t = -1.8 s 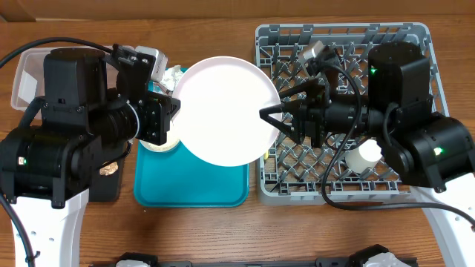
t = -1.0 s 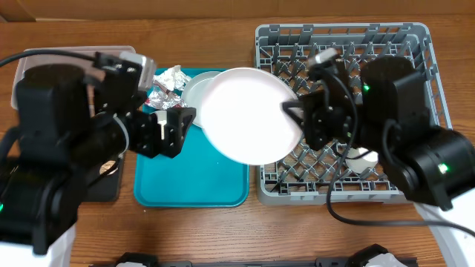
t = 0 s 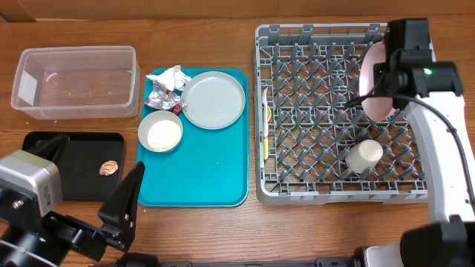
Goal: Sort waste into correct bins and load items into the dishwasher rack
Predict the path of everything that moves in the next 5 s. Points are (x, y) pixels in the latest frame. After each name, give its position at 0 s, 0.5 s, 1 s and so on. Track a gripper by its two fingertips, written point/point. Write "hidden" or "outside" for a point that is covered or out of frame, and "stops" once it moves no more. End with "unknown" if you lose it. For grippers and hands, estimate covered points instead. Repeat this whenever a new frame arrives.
grey plate: (213, 100) (213, 100) (213, 100) (213, 100) (213, 100) (222, 111) (211, 97) (208, 105) (220, 123) (266, 102) (297, 98)
robot's left gripper: (72, 134)/(143, 161) (77, 137)/(146, 162) (110, 131)/(166, 144) (191, 129)/(220, 123) (203, 137)/(218, 123) (205, 135)/(205, 135) (183, 119)/(183, 119) (163, 115)/(163, 115) (173, 124)/(173, 124) (149, 124)/(192, 129) (148, 126)/(192, 131)
robot's right gripper: (400, 75)/(405, 75) (379, 72)/(405, 68) (366, 44)/(418, 42) (334, 84)/(373, 81) (328, 92)/(365, 93) (329, 93)/(365, 94) (329, 92)/(365, 94) (293, 112)/(311, 98) (242, 121)/(248, 112) (285, 97)/(290, 96) (373, 80)/(379, 81)

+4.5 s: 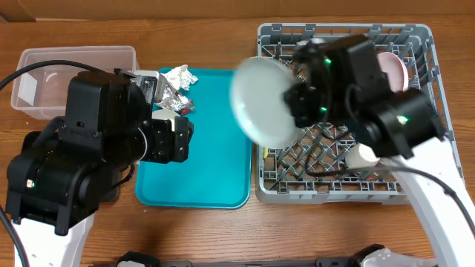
grey plate: (266, 102) (297, 98) (329, 93) (361, 88) stops
small white bowl: (163, 131) (163, 131) (163, 131) (163, 131) (162, 132) (161, 134) (156, 138) (114, 149) (69, 165) (65, 176) (63, 164)
white rice: (166, 134) (166, 134) (166, 134) (166, 134) (165, 136) (164, 138) (158, 142) (115, 154) (70, 172) (68, 186) (71, 178)
robot's left gripper: (149, 124)/(192, 129) (148, 126)/(192, 131) (146, 127)/(193, 131) (133, 134)/(182, 133) (156, 133)/(191, 131) (174, 135)/(194, 137) (178, 147)/(179, 147) (130, 140)/(130, 140) (77, 154)/(77, 154) (69, 159)/(69, 159) (71, 153)/(71, 153)
robot's right gripper: (285, 97)/(290, 96) (373, 80)/(379, 81) (354, 84)/(378, 82) (358, 82)/(397, 82) (323, 108)/(355, 105) (319, 108)/(347, 107) (351, 142)/(387, 128) (348, 138)/(384, 126) (348, 140)/(383, 128) stops

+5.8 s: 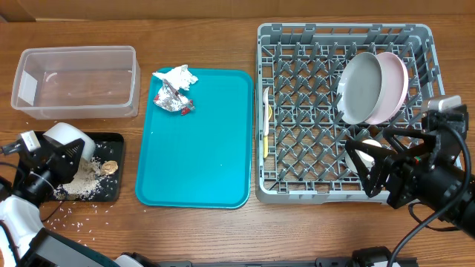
small white bowl: (69, 144) (56, 146) (45, 154) (53, 145) (160, 75) (239, 75) (288, 74) (289, 77) (288, 86) stops
robot's left gripper: (82, 141)/(82, 141) (68, 145)/(68, 145) (55, 154)/(55, 154) (65, 145)/(65, 145) (182, 95)/(182, 95) (278, 68)/(278, 68) (291, 85)/(291, 85) (292, 87)/(292, 87) (289, 90)/(291, 92) (268, 82)/(270, 83) (286, 88)/(286, 88)
robot's right gripper: (347, 143)/(382, 131) (348, 140)/(383, 128) (348, 139)/(383, 127) (349, 137)/(384, 124) (356, 123)/(395, 112) (394, 128)/(450, 117) (393, 130)/(450, 121) (392, 132)/(448, 123) stops

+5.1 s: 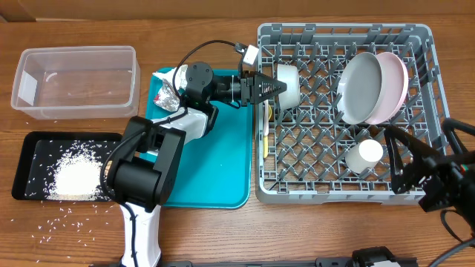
red and silver foil wrapper: (173, 99) hidden (173, 99) (179, 100) (186, 101) hidden hidden hidden (99, 92) (98, 73) (98, 73)
crumpled white napkin: (176, 77) hidden (176, 77) (178, 77) (180, 78) (180, 78) (173, 77) (166, 77) (159, 76) (95, 94) (95, 94)
robot's left gripper: (286, 86)/(286, 86) (250, 84)/(251, 84) (147, 100)/(178, 98) (166, 92)/(194, 93) (187, 112)/(188, 112) (135, 73)/(135, 73) (124, 74)/(160, 65) (164, 70)/(193, 69) (161, 60)/(161, 60) (76, 78)/(111, 68) (74, 109)/(136, 107)
robot's right gripper: (387, 127)/(442, 121) (380, 126)/(434, 120) (374, 130)/(426, 121) (371, 139)/(422, 131) (376, 138)/(428, 133) (375, 141)/(428, 136) (377, 142)/(431, 138) (380, 141)/(434, 139) (379, 144)/(433, 142) (378, 151)/(431, 150) (376, 140)/(429, 135)

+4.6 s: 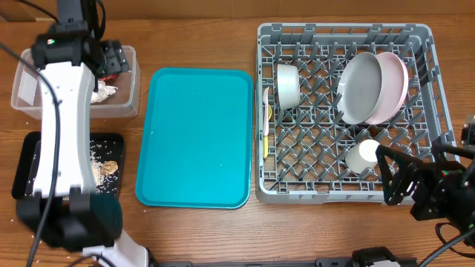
robot's left gripper: (76, 73)/(115, 62) (76, 115)/(137, 112) (85, 110)/(144, 108) (95, 103)/(151, 101) (101, 100)/(154, 98) (101, 100)/(155, 98) (83, 77)/(142, 78) (99, 134)/(150, 135) (116, 157)/(160, 157) (128, 157)/(168, 157) (128, 157)/(168, 157)
robot's right gripper: (378, 149)/(432, 147) (375, 141)/(428, 136) (379, 140)/(433, 138) (331, 140)/(374, 125) (314, 163)/(351, 148) stops

